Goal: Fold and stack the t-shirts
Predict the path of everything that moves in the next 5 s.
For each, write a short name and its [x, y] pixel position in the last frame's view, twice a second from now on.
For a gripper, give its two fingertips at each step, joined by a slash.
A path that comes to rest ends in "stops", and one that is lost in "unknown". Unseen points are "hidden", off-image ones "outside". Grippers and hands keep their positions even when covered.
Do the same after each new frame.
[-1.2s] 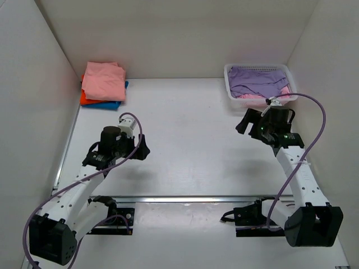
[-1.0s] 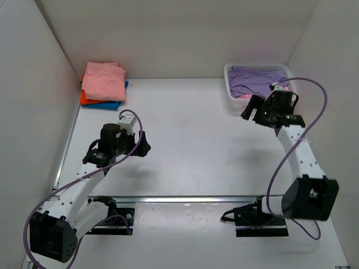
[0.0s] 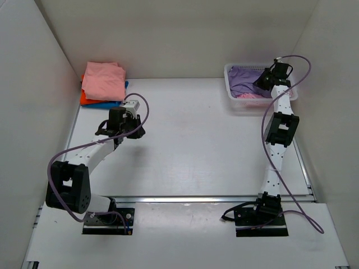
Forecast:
purple t-shirt: [257, 82] [257, 82] [257, 82] [257, 82] [257, 82] [256, 82] [252, 78] [228, 71] [186, 132] [181, 146] [180, 148]
robot's left gripper: [142, 131]/[144, 131] [137, 128]/[146, 128] [136, 131]/[144, 130] [136, 132]/[144, 132] [136, 134]/[144, 133] [136, 134]/[143, 133] [137, 134]/[144, 133] [134, 126]/[139, 126] [110, 99]/[117, 99] [143, 140]/[148, 139] [173, 145]/[179, 146]
robot's right gripper: [254, 83]/[255, 83] [252, 63]/[263, 69] [245, 83]/[248, 85] [242, 83]/[249, 89] [243, 82]/[250, 88] [246, 87]/[247, 87] [250, 67]/[251, 68] [232, 28]/[233, 28] [200, 60]/[202, 59] [183, 111]/[193, 112] [205, 92]/[220, 90]

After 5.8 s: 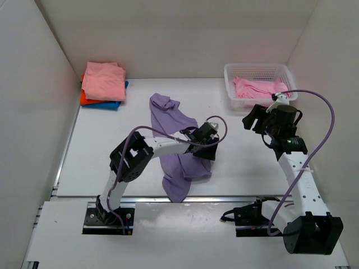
purple t-shirt: [180, 148] [181, 148] [174, 147] [153, 134] [147, 137] [149, 134] [159, 117] [155, 104] [164, 100] [170, 94] [173, 124]
robot's left gripper: [205, 157]/[214, 160] [208, 158]/[213, 160] [190, 152]/[190, 152] [112, 88]/[112, 88] [118, 109]/[118, 109] [115, 111]/[115, 111] [99, 65]/[99, 65] [64, 50]/[64, 50] [109, 61]/[109, 61] [87, 47]/[87, 47] [124, 147]/[124, 147]
robot's right gripper: [244, 119]/[258, 122] [246, 120]/[259, 123] [243, 124]/[255, 127] [198, 161]/[208, 162] [179, 169]/[188, 171] [176, 183]/[177, 183] [205, 103]/[207, 102] [256, 80]/[257, 80] [231, 82]/[232, 82] [249, 55]/[250, 55] [236, 150]/[237, 149]

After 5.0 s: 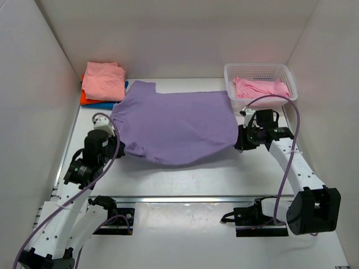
purple t-shirt: [173, 123] [175, 143] [175, 141] [175, 140] [175, 139] [175, 139] [175, 141] [176, 149] stops
robot's left gripper: [124, 143]/[124, 143] [123, 157]/[123, 157] [121, 148]/[121, 148] [120, 143]/[120, 143] [114, 143]/[122, 141] [130, 142]/[135, 142] [132, 155]/[132, 155] [124, 160]/[129, 161] [126, 113]/[138, 114] [130, 102]/[141, 102] [135, 109]/[139, 109]
robot's right gripper: [236, 147]/[237, 147] [235, 166]/[236, 166] [241, 164]/[242, 165] [241, 160]/[242, 160] [244, 150]/[247, 150] [229, 137]/[235, 137] [219, 150]/[225, 151] [220, 164]/[226, 165] [217, 139]/[227, 140] [227, 132]/[237, 135] [236, 124]/[247, 129]

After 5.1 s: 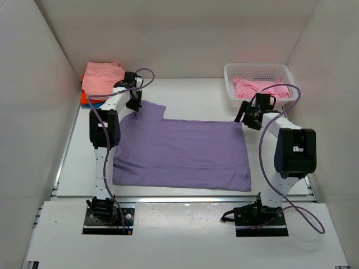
purple t-shirt: [176, 150] [176, 150] [178, 154] [179, 159] [178, 165] [178, 165] [178, 165] [178, 165] [184, 158] [192, 146] [183, 140]
robot's left gripper: [137, 111]/[137, 111] [137, 112]/[137, 112] [130, 120]/[130, 120] [125, 133]/[125, 133] [119, 150]/[119, 150] [113, 153]/[121, 153] [121, 158]/[127, 158] [132, 165]/[136, 166] [145, 147]/[148, 148] [169, 113]/[172, 113] [168, 103]/[170, 103]
robot's right gripper: [236, 120]/[249, 126] [238, 121]/[240, 122] [238, 118]/[239, 118] [239, 134]/[240, 134] [247, 148]/[248, 148] [241, 155]/[248, 159] [233, 152]/[235, 153] [225, 154]/[226, 154] [225, 158]/[226, 159] [210, 173]/[211, 174] [193, 171]/[194, 172]

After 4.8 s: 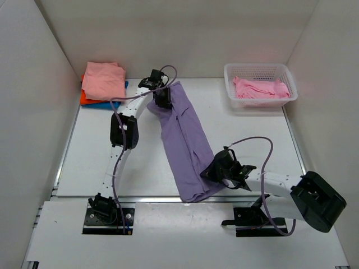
purple t-shirt: [186, 142] [177, 135] [178, 135] [178, 135] [178, 135] [177, 138] [178, 134] [179, 127] [179, 123] [179, 124] [180, 129]
robot's left gripper: [169, 108]/[171, 108] [170, 97]/[172, 97] [161, 80]/[166, 80] [153, 179]/[160, 179] [158, 187]/[165, 186] [160, 191]/[160, 191] [155, 182]/[155, 182] [156, 125]/[159, 124] [149, 146]/[155, 144] [154, 158]/[160, 154] [158, 164]/[158, 164]
robot's right gripper: [201, 174]/[202, 175] [183, 166]/[184, 166] [176, 158]/[180, 158] [198, 170]/[209, 173] [197, 178]/[205, 181] [197, 191]/[198, 191] [202, 190]/[203, 190] [198, 127]/[202, 129] [203, 146]/[211, 149] [199, 157]/[206, 161] [199, 170]/[200, 170]

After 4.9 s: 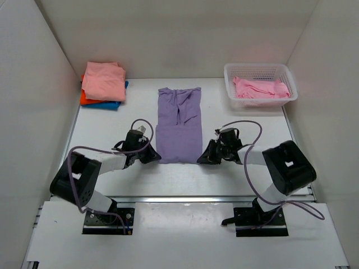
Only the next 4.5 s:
purple t-shirt: [179, 126] [183, 152] [184, 132] [185, 126] [186, 127] [183, 127] [152, 106] [124, 88] [110, 79] [110, 81]
robot's left gripper: [160, 157]/[160, 157] [157, 182]/[157, 182] [165, 123]/[165, 123] [158, 112]/[164, 106] [164, 119]/[174, 118] [166, 122]/[166, 122] [147, 97]/[147, 97] [101, 65]/[101, 65] [86, 73]/[90, 72] [85, 92]/[100, 85]
robot's right gripper: [197, 161]/[198, 162] [205, 190]/[205, 190] [208, 131]/[209, 131] [208, 98]/[216, 103] [219, 103]/[227, 107] [222, 105]/[230, 109] [228, 101]/[234, 104] [221, 100]/[228, 104] [210, 102]/[217, 106] [211, 113]/[226, 119]

